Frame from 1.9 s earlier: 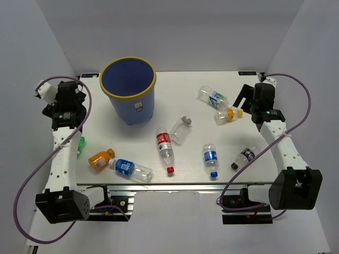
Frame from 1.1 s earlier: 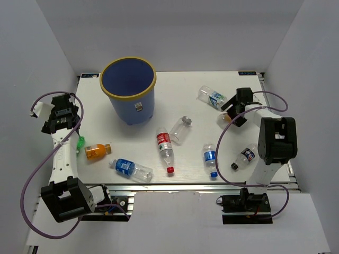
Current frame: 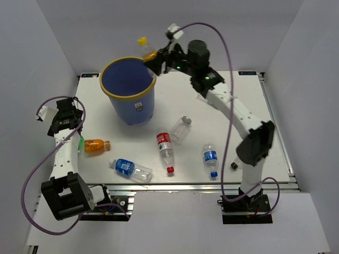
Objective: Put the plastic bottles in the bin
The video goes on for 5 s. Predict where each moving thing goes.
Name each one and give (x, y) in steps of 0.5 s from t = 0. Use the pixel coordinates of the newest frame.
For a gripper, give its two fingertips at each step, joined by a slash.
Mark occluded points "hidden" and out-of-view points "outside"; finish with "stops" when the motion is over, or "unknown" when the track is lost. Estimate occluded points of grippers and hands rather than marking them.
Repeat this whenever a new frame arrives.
green bottle: (78, 146) (78, 146) (78, 146) (78, 145) (79, 141) (63, 102) (105, 62) (138, 85) hidden hidden hidden
orange juice bottle: (96, 146) (96, 147) (96, 147) (96, 147) (98, 150) (100, 156) (101, 158) (99, 153) (98, 150) (98, 150) (99, 154)
robot's left gripper: (68, 134)/(74, 117) (70, 141)/(74, 124) (78, 154)/(75, 138) (76, 158)/(68, 144) (75, 154)/(70, 144) (55, 106)/(53, 93) (103, 58)/(112, 50) (115, 61)/(131, 54) (96, 50)/(114, 42) (78, 112)/(90, 100) (75, 113)/(86, 99)
robot's right gripper: (145, 63)/(152, 55) (125, 79)/(136, 68) (156, 65)/(169, 52) (203, 68)/(219, 60) (217, 84)/(233, 80) (216, 91)/(232, 88) (214, 97)/(229, 94) (214, 93)/(229, 86) (211, 99)/(222, 91) (211, 106)/(221, 98) (211, 102)/(219, 97)

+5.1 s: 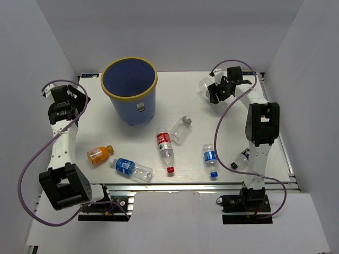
clear bottle with blue-green label: (212, 92) (163, 51) (129, 59) (126, 96) stops
orange juice bottle: (100, 155) (101, 157) (101, 156) (99, 153) (98, 151) (98, 150) (96, 146) (94, 118) (109, 62) (137, 88) (139, 92)
robot's left gripper: (74, 113)/(85, 99) (83, 124)/(92, 110) (87, 129)/(95, 115) (85, 135)/(93, 119) (89, 152)/(93, 134) (93, 159)/(94, 142) (94, 154)/(94, 143) (76, 122)/(79, 109) (97, 57)/(107, 48) (119, 59)/(135, 54) (102, 46)/(117, 41)
robot's right gripper: (210, 101)/(219, 95) (161, 58)/(171, 46) (123, 72)/(134, 60) (131, 64)/(143, 51) (205, 72)/(221, 67) (220, 84)/(235, 83) (222, 88)/(238, 88) (220, 95)/(235, 95) (224, 99)/(239, 103) (238, 109)/(253, 117) (251, 128)/(266, 139)

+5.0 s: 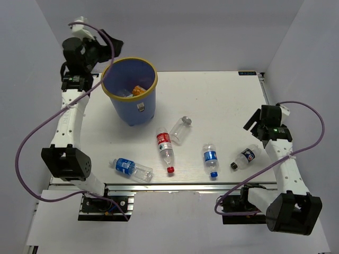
small bottle with black cap and label: (246, 157) (245, 152) (243, 138) (194, 71) (143, 65) (141, 83) (143, 86) stops
blue-label bottle with white cap: (132, 169) (132, 169) (132, 169) (132, 169) (132, 169) (132, 169) (132, 169) (136, 171) (139, 168) (129, 118) (118, 66)
robot's left gripper: (106, 46)/(121, 42) (70, 71)/(81, 60) (71, 95)/(80, 81) (76, 115)/(83, 100) (82, 129)/(87, 113) (90, 144)/(96, 127) (107, 169)/(114, 153) (118, 175)/(127, 160) (126, 167)/(131, 158) (114, 108)/(122, 100) (96, 60)/(104, 51)
robot's right gripper: (249, 128)/(265, 138) (243, 145)/(257, 156) (244, 131)/(252, 137) (186, 58)/(196, 54) (132, 60)/(138, 53) (138, 68)/(147, 56) (183, 80)/(198, 74) (196, 81)/(211, 79) (201, 83)/(216, 82) (211, 88)/(226, 87) (209, 94)/(224, 90)

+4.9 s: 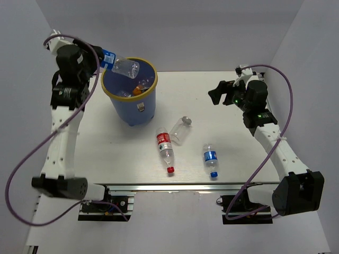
blue-label bottle with white cap: (117, 63) (122, 76) (126, 86) stops
small blue-label bottle with blue cap: (211, 160) (211, 160) (211, 160) (205, 147) (184, 103) (151, 77) (142, 83) stops
red-label bottle with red cap: (165, 149) (165, 149) (165, 149) (165, 149) (165, 149) (165, 149) (165, 149) (165, 149) (167, 147) (170, 138) (155, 97)
robot's left gripper: (92, 58)/(101, 48) (97, 73)/(110, 60) (78, 65)/(92, 50) (71, 117)/(80, 101) (89, 131)/(98, 116) (97, 145)/(106, 131) (103, 142)/(114, 129) (135, 146)/(149, 140) (163, 148)/(179, 146) (165, 148)/(172, 148) (173, 97)/(184, 98)
robot's right gripper: (209, 92)/(224, 88) (206, 107)/(221, 103) (202, 138)/(217, 136) (202, 154)/(213, 154) (177, 102)/(185, 96) (131, 59)/(138, 50) (129, 65)/(141, 53) (191, 83)/(208, 77) (221, 104)/(239, 105) (222, 106)/(239, 108) (218, 108)/(235, 110)

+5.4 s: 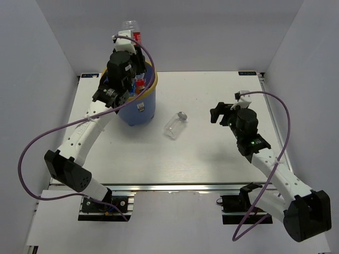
red-label bottle with red cap: (135, 52) (120, 61) (117, 82) (115, 86) stops
clear bottle with silver cap: (175, 125) (180, 128) (186, 131) (183, 130) (181, 122) (178, 84) (152, 64) (144, 55) (139, 66) (135, 80) (137, 80)
robot's left gripper: (134, 58)/(145, 57) (115, 66)/(132, 65) (114, 66)/(133, 66) (70, 88)/(87, 76) (72, 116)/(84, 101) (74, 119)/(86, 103) (79, 120)/(92, 105) (80, 118)/(93, 104) stops
robot's right gripper: (211, 109)/(228, 109) (198, 115)/(213, 114) (192, 114)/(206, 115) (181, 119)/(195, 122) (175, 120)/(188, 124) (174, 81)/(189, 81) (137, 48)/(150, 44) (136, 51)/(150, 43) (126, 59)/(139, 50) (126, 74)/(138, 62) (169, 50)/(185, 43)

